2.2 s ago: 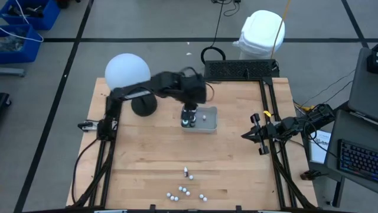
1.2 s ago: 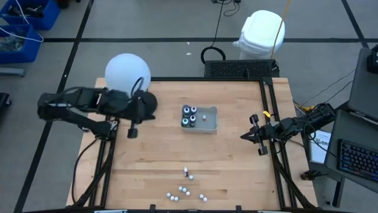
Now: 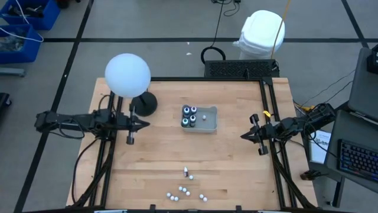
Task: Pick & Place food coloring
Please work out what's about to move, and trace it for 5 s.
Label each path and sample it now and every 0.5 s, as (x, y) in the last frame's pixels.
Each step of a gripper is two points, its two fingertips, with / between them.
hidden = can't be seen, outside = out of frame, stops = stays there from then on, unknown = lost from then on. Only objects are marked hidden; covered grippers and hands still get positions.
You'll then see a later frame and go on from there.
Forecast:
robot's right gripper: (240, 138)/(240, 138) (240, 137)/(240, 137) (234, 125)/(234, 125) (199, 147)/(199, 147) (186, 166)/(186, 166) (190, 170)/(190, 170) (187, 179)/(185, 171) (192, 181)/(189, 173) (191, 185)/(188, 176) stops

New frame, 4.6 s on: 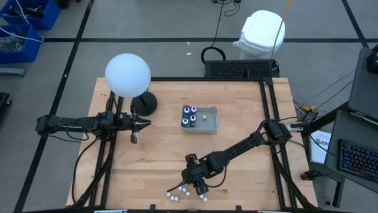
robot's right gripper: (190, 182)/(187, 174) (191, 182)/(189, 177) (191, 180)/(191, 178) (194, 175)/(194, 173) (193, 162)/(193, 160) (196, 152)/(196, 150) (195, 143)/(195, 141) (199, 126)/(199, 124) (206, 112)/(207, 110) (205, 117)/(205, 116) (205, 119)/(206, 117)

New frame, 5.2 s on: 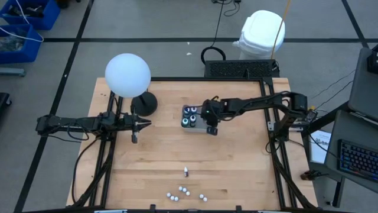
robot's right gripper: (206, 121)/(206, 119) (205, 121)/(206, 119) (204, 122)/(205, 117) (200, 122)/(201, 117) (202, 153)/(202, 153) (217, 145)/(217, 145) (231, 133)/(231, 133) (230, 133)/(230, 133) (227, 144)/(227, 144) (219, 153)/(219, 153) (210, 162)/(210, 162)

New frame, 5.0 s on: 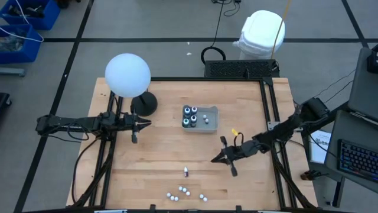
robot's right gripper: (210, 162)/(210, 162) (211, 173)/(211, 173) (206, 180)/(206, 180) (201, 199)/(201, 199) (206, 203)/(206, 202) (205, 208)/(204, 198) (207, 204)/(207, 194) stops

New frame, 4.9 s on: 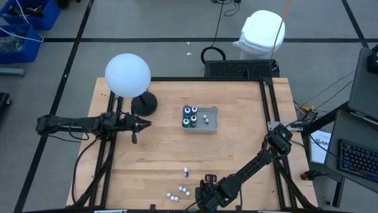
small orange food coloring bottle: hidden hidden hidden hidden hidden (224, 151) (230, 138) (232, 137) (229, 136) (220, 128) (207, 119)
robot's right gripper: (205, 204)/(205, 195) (203, 205)/(203, 198) (204, 204)/(204, 200) (205, 197)/(205, 194) (206, 175)/(205, 172) (222, 152)/(221, 150) (228, 139)/(228, 136) (229, 138)/(229, 135) (229, 136)/(229, 134) (218, 129)/(218, 127) (203, 117)/(204, 115)

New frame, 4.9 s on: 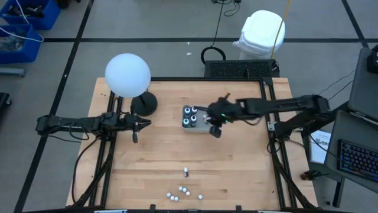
robot's right gripper: (206, 119)/(206, 117) (204, 116)/(204, 114) (202, 118)/(202, 116) (202, 118)/(202, 116) (202, 118)/(202, 116) (200, 118)/(201, 116) (200, 119)/(201, 116) (200, 119)/(201, 115) (202, 115)/(203, 110) (216, 115)/(216, 114) (232, 118)/(232, 118)

